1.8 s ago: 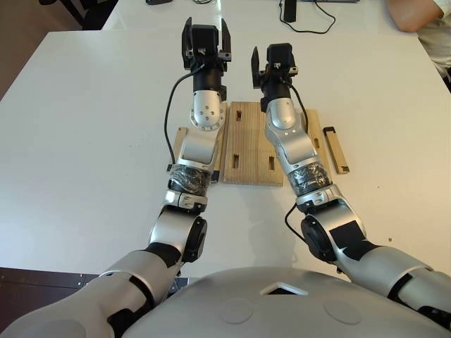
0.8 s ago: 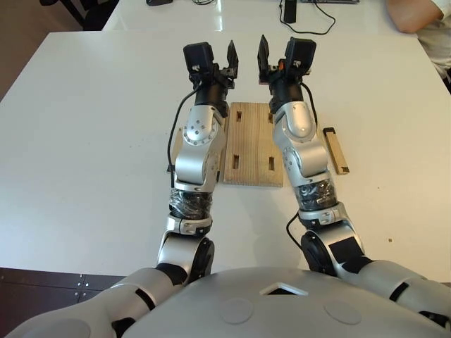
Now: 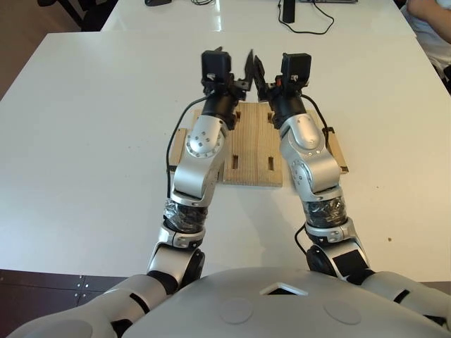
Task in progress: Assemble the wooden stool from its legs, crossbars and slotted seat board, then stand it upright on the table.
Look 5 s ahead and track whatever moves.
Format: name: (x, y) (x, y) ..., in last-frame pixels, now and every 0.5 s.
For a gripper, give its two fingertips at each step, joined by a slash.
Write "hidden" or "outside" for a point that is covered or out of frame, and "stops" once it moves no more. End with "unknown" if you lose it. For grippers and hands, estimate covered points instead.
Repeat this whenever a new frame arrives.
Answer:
short wooden crossbar: (178, 150) hidden (178, 150) (178, 150) (178, 150) (174, 147) (183, 35) (211, 15) (241, 25) (257, 37) (268, 40)
left gripper: (221, 47)/(252, 49) (173, 52)/(206, 49) (160, 136)/(185, 140) (158, 157)/(181, 161) (162, 162)/(181, 166) (164, 157)/(177, 159) (177, 37)/(187, 34) (200, 23)/(212, 24) (224, 43)/(236, 50) (234, 60)/(245, 69) (235, 74)/(245, 83)
right gripper: (256, 56)/(285, 53) (284, 46)/(315, 47) (280, 41)/(311, 43) (268, 44)/(299, 45) (266, 44)/(298, 46) (265, 47)/(296, 49) (269, 29)/(298, 23) (278, 12)/(303, 8) (285, 0)/(305, 0) (285, 0)/(300, 0) (290, 3)/(299, 0)

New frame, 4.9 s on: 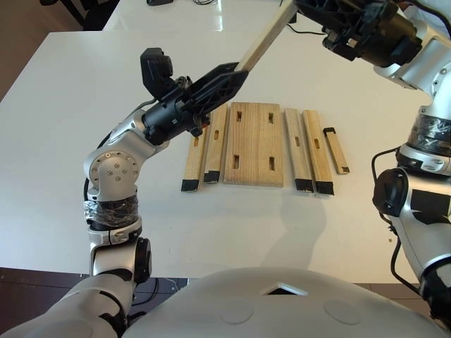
short wooden crossbar: (263, 40) (293, 55) (331, 116) (326, 129) (330, 131) (332, 129) (330, 126) stops
left gripper: (239, 63)/(249, 71) (225, 94)/(238, 103) (230, 38)/(251, 34) (225, 45)/(246, 43) (220, 46)/(242, 44) (213, 46)/(236, 44) (207, 50)/(229, 48) (207, 52)/(228, 50) (211, 50)/(233, 48) (202, 45)/(225, 41) (192, 39)/(214, 34)
right gripper: (290, 0)/(300, 0) (297, 32)/(302, 20) (324, 114)/(324, 101) (321, 126)/(320, 115) (325, 127)/(326, 116) (327, 127)/(329, 114) (319, 120)/(324, 100) (292, 79)/(303, 57) (293, 76)/(307, 56) (299, 78)/(313, 59) (298, 162)/(309, 146)

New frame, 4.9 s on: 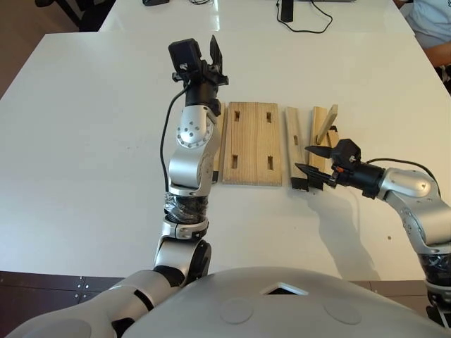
short wooden crossbar: (328, 124) (328, 124) (335, 118) (333, 119) (330, 122) (360, 84) (362, 24) (344, 1) (330, 14) (320, 27) (306, 31)
slotted wooden leg with black tip: (318, 148) (319, 147) (324, 142) (323, 142) (321, 143) (328, 104) (330, 47) (315, 32) (274, 59) (249, 69) (234, 70)
left gripper: (192, 39)/(214, 35) (192, 38)/(215, 32) (195, 37)/(218, 31) (195, 36)/(218, 30) (194, 35)/(217, 29) (198, 37)/(217, 27) (213, 11)/(233, 8) (226, 0)/(246, 0) (252, 0)/(271, 0) (259, 12)/(275, 9) (249, 16)/(262, 14)
right gripper: (295, 164)/(304, 148) (313, 153)/(326, 139) (322, 138)/(336, 125) (320, 154)/(337, 146) (319, 156)/(337, 149) (321, 120)/(340, 120) (325, 72)/(343, 68) (315, 64)/(332, 50) (291, 99)/(302, 80) (279, 118)/(287, 96) (281, 111)/(286, 96)

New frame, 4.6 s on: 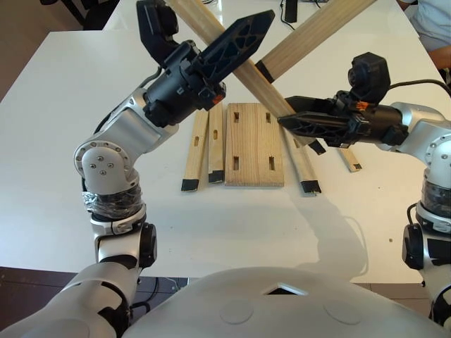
short wooden crossbar: (319, 30) (303, 31) (290, 31) (293, 30) (297, 31) (299, 32) (300, 29) (305, 24) (310, 22) (311, 32) (308, 33)
slotted wooden leg with black tip: (245, 70) (231, 70) (221, 69) (224, 68) (228, 70) (230, 70) (233, 68) (241, 64) (247, 63) (238, 71) (235, 72)
left gripper: (259, 15)/(274, 11) (246, 16)/(258, 15) (237, 16)/(246, 16) (240, 11)/(250, 11) (245, 11)/(254, 12) (247, 11)/(255, 13) (249, 8)/(258, 8) (249, 9)/(259, 10) (249, 15)/(259, 19) (253, 24)/(262, 30) (251, 27)/(258, 33)
right gripper: (277, 120)/(285, 99) (282, 108)/(286, 95) (287, 102)/(286, 94) (282, 122)/(281, 102) (273, 133)/(280, 108) (272, 130)/(282, 109) (276, 129)/(285, 107) (283, 126)/(292, 104) (289, 125)/(297, 102) (289, 133)/(297, 109) (288, 135)/(294, 110)

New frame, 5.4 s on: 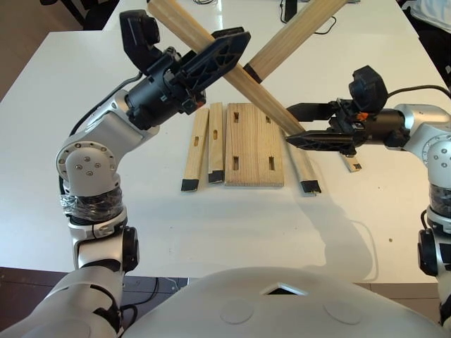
short wooden crossbar: (300, 32) (270, 39) (256, 88) (249, 122) (254, 127) (259, 130) (259, 137) (259, 141) stops
slotted wooden leg with black tip: (230, 71) (207, 69) (200, 98) (204, 125) (208, 130) (215, 132) (215, 137) stops
left gripper: (243, 28)/(250, 33) (221, 32)/(228, 41) (219, 71)/(225, 89) (221, 105)/(226, 125) (227, 111)/(231, 131) (232, 117)/(235, 136) (226, 130)/(231, 150) (213, 137)/(221, 158) (189, 132)/(204, 147) (182, 144)/(203, 148) (179, 156)/(200, 159)
right gripper: (285, 139)/(285, 109) (290, 129)/(290, 106) (303, 107)/(313, 91) (312, 110)/(326, 100) (313, 110)/(327, 101) (310, 112)/(324, 104) (306, 119)/(321, 113) (304, 126)/(320, 122) (310, 126)/(326, 124) (315, 119)/(332, 117) (312, 124)/(328, 122)

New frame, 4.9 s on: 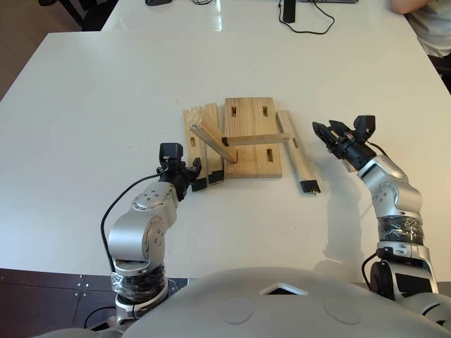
slotted wooden leg with black tip: (194, 150) (193, 149) (192, 149) (178, 115) (155, 58) (132, 2) (191, 6) (241, 12) (256, 31) (259, 53) (269, 52)
left gripper: (178, 155)/(199, 158) (183, 160)/(204, 163) (183, 162)/(203, 164) (167, 125)/(188, 126) (141, 63)/(166, 63) (116, 0)/(144, 0) (163, 24)/(189, 46) (204, 49)/(226, 88) (211, 69)/(230, 106) (213, 84)/(230, 120) (221, 80)/(234, 118)
right gripper: (313, 123)/(329, 120) (311, 128)/(327, 125) (308, 129)/(324, 127) (311, 99)/(330, 98) (320, 50)/(343, 49) (328, 0)/(356, 0) (296, 0)/(319, 0) (275, 0)/(292, 0) (279, 5)/(297, 0) (260, 18)/(284, 0) (274, 17)/(296, 0)

